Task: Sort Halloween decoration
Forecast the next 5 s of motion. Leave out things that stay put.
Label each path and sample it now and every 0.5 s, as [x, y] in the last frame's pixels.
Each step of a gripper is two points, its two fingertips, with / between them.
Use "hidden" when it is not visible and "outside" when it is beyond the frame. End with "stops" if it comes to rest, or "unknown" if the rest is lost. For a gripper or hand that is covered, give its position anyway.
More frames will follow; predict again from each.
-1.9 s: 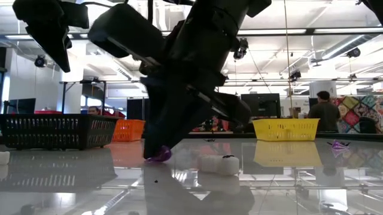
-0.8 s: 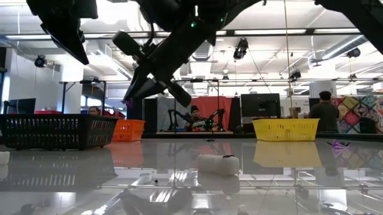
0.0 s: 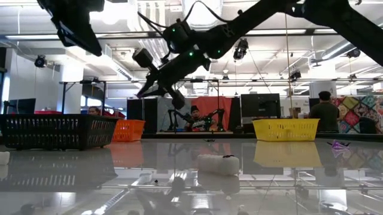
robot's left gripper: [99, 54]/[100, 51] [107, 53]/[108, 50] [108, 52]/[109, 50] [108, 52]/[110, 50] [109, 52]/[110, 49] [109, 51]/[110, 49] [109, 51]/[110, 49] [109, 50]/[110, 48] [112, 42]/[109, 38] [115, 67]/[110, 65] [122, 62]/[106, 53]
robot's right gripper: [137, 96]/[137, 96] [133, 100]/[133, 100] [130, 101]/[130, 101] [132, 95]/[132, 95] [131, 95]/[131, 95] [129, 90]/[131, 92] [143, 99]/[145, 101] [195, 79]/[197, 81] [237, 56]/[240, 57] [272, 35]/[275, 36] [282, 24]/[286, 25]

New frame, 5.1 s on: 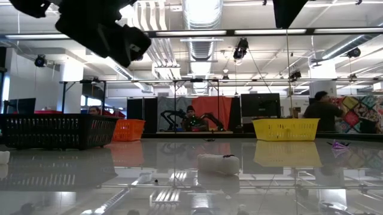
white ghost decoration: [218, 164] [218, 164] [218, 164] [218, 164] [225, 164] [232, 164] [212, 148] [207, 123] [213, 109] [220, 97] [233, 73]
robot's left gripper: [125, 65]/[108, 57] [176, 69]/[162, 63] [193, 98]/[175, 94] [218, 115]/[197, 112] [219, 161]/[196, 161] [213, 172]/[211, 173] [190, 159]/[190, 159] [199, 109]/[199, 109] [204, 114]/[204, 114] [214, 97]/[214, 97] [225, 75]/[225, 75]
robot's right gripper: [282, 24]/[286, 25] [273, 14]/[277, 15] [273, 14]/[276, 15] [271, 15]/[275, 16] [271, 15]/[275, 16] [271, 15]/[275, 16] [271, 15]/[275, 16] [271, 15]/[275, 16] [271, 14]/[274, 15] [269, 10]/[272, 11] [267, 10]/[270, 12]

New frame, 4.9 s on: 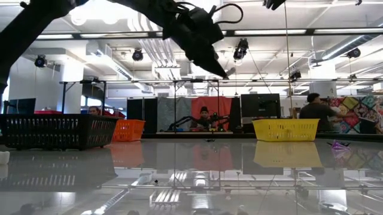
white ghost decoration: [229, 73] [247, 71] [250, 85] [258, 96] hidden hidden hidden hidden hidden hidden hidden
robot's left gripper: [223, 75]/[223, 75] [239, 72]/[239, 72] [242, 86]/[242, 86] [250, 95]/[250, 95] [257, 101]/[257, 100] [254, 102]/[256, 100] [223, 76]/[222, 72] [196, 47]/[195, 44] [172, 15]/[171, 12] [159, 3]/outside [153, 2]/outside
robot's right gripper: [267, 9]/[271, 10] [271, 12]/[274, 12] [277, 23]/[280, 23] [283, 39]/[286, 39] [281, 40]/[284, 40] [281, 40]/[284, 40] [287, 43]/[290, 44] [321, 56]/[324, 56] [370, 47]/[373, 47] outside outside

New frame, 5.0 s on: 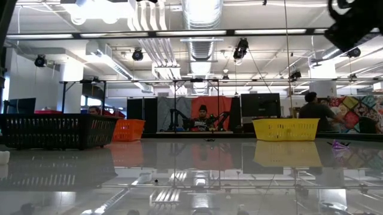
small purple decoration: hidden hidden hidden hidden hidden hidden hidden [276, 91] [217, 83] [183, 82] [159, 83]
robot's left gripper: [153, 2]/outside outside outside outside outside outside outside [147, 1]/outside [139, 10]/[140, 8] [132, 4]/[133, 2] [130, 4]/[131, 2]
robot's right gripper: outside outside outside outside outside outside outside [273, 83]/[273, 83] [213, 82]/[213, 82] [183, 79]/[183, 79] [161, 81]/[161, 81]

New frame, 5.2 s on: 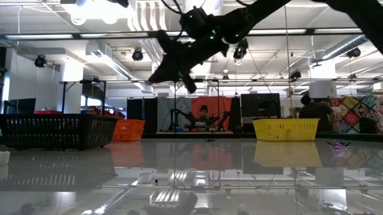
small purple decoration: [148, 83] [130, 92] hidden hidden hidden hidden hidden hidden hidden hidden hidden
robot's left gripper: [125, 7]/[126, 6] [112, 27]/[112, 25] [113, 32]/[114, 31] [112, 36]/[113, 35] [110, 38]/[111, 37] [108, 42]/[108, 41] [101, 40]/[101, 39] [103, 43]/[103, 42] stops
robot's right gripper: [150, 82]/[150, 82] [131, 90]/[131, 90] [128, 109]/[128, 109] [127, 107]/[131, 111] [159, 100]/[165, 105] [203, 101]/[208, 102] [208, 85]/[213, 87] [242, 58]/[246, 60] [293, 62]/[296, 64] [330, 101]/[337, 102] [329, 118]/[337, 119]

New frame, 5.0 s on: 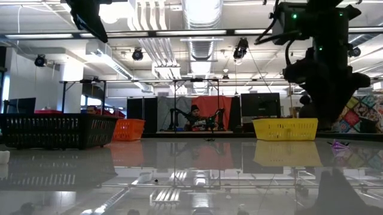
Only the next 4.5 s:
small black decoration: [339, 144] [339, 144] [339, 144] [339, 144] [333, 136] [296, 119] [251, 101] [206, 86] [160, 84] [123, 86]
robot's right gripper: [329, 118]/[337, 119] [344, 143]/[352, 141] [365, 163]/[369, 158] [365, 163]/[365, 162] [350, 139]/[350, 139] [318, 114]/[318, 114] [251, 86]/[251, 86] [208, 79]/[208, 79] [160, 71]/[160, 71] [126, 76]/[126, 76]

